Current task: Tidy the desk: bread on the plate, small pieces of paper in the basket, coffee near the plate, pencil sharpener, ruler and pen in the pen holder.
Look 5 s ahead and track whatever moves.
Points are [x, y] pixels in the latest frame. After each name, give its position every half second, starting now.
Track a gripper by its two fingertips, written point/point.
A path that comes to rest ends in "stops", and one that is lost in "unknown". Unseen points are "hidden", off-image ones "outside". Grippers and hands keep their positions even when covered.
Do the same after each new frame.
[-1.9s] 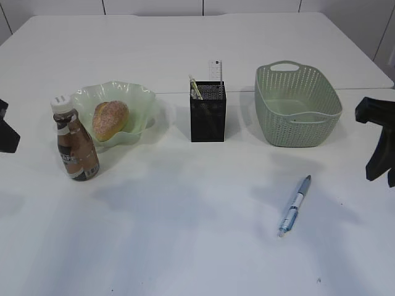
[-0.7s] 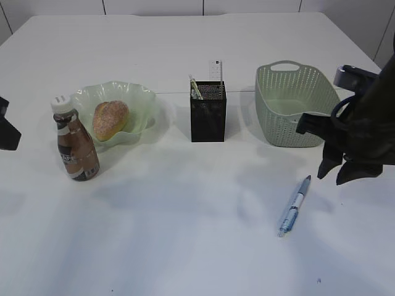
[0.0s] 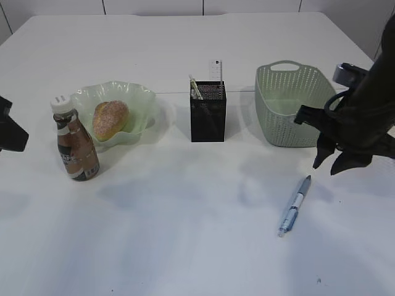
robot's left gripper: [12, 130]/[29, 130] [32, 128]/[46, 133] [95, 101]/[107, 95] [134, 95]/[144, 80] [141, 60]/[147, 39] [135, 54]/[140, 34] [131, 51]/[135, 30] [128, 49]/[132, 29] [127, 49]/[132, 29] [130, 55]/[134, 35] [129, 54]/[134, 35]
robot's right gripper: [317, 166]/[332, 172] [311, 168]/[326, 174] [310, 164]/[324, 171] [312, 164]/[326, 170] [313, 174]/[328, 181] [308, 181]/[323, 188] [298, 175]/[311, 182] [308, 180]/[321, 186] [304, 172]/[317, 179] [306, 178]/[320, 184] [303, 183]/[316, 189]

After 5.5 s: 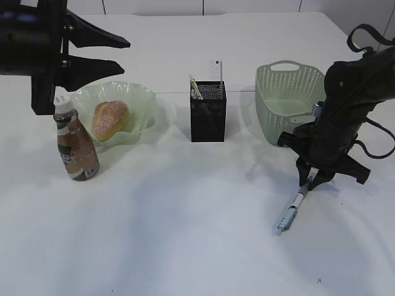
blue and white pen: [294, 205] [294, 206] [289, 201] [264, 140] [244, 63] [225, 15] hidden hidden hidden hidden hidden
robot's left gripper: [129, 54]/[134, 35] [129, 54]/[133, 34] [127, 48]/[131, 27] [125, 25]/[126, 3] outside outside outside outside outside outside outside
robot's right gripper: [304, 185]/[312, 188] [305, 185]/[310, 188] [301, 180]/[306, 183] [280, 121]/[285, 124] [261, 43]/[265, 48] outside outside outside outside outside outside

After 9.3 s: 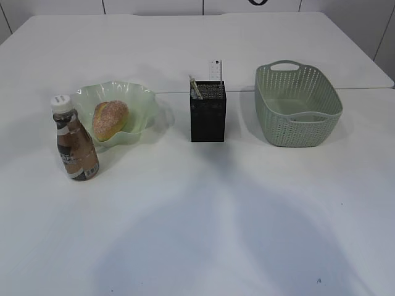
blue and white pen: hidden hidden hidden hidden [165, 0] [175, 33] [158, 41] [149, 38] [161, 26] [191, 30] [198, 55]
robot's left gripper: outside outside outside outside outside [174, 4]/[178, 2] [155, 6]/[159, 6] outside outside outside [202, 27]/[207, 28]
robot's right gripper: outside outside outside outside outside outside outside [232, 43]/[254, 39] [279, 67]/[306, 62] [295, 64]/[322, 57] [296, 65]/[322, 57]

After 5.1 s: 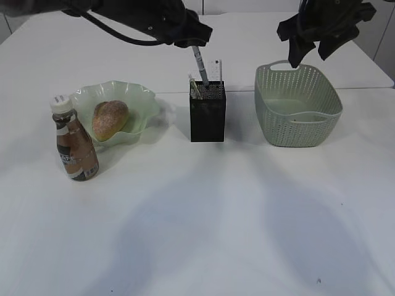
blue and white pen: [199, 62] [203, 84] [204, 99] [203, 103] stops
robot's left gripper: [205, 33]/[209, 34] [208, 58]/[212, 60] [208, 63]/[218, 65] [203, 58]/[221, 64] [170, 26]/[187, 35] [101, 23]/[122, 35] outside outside outside stops
robot's right gripper: [296, 65]/[322, 57] [296, 65]/[322, 57] [296, 65]/[322, 57] [296, 65]/[322, 57] [288, 57]/[314, 51] [298, 2]/outside outside outside outside stops

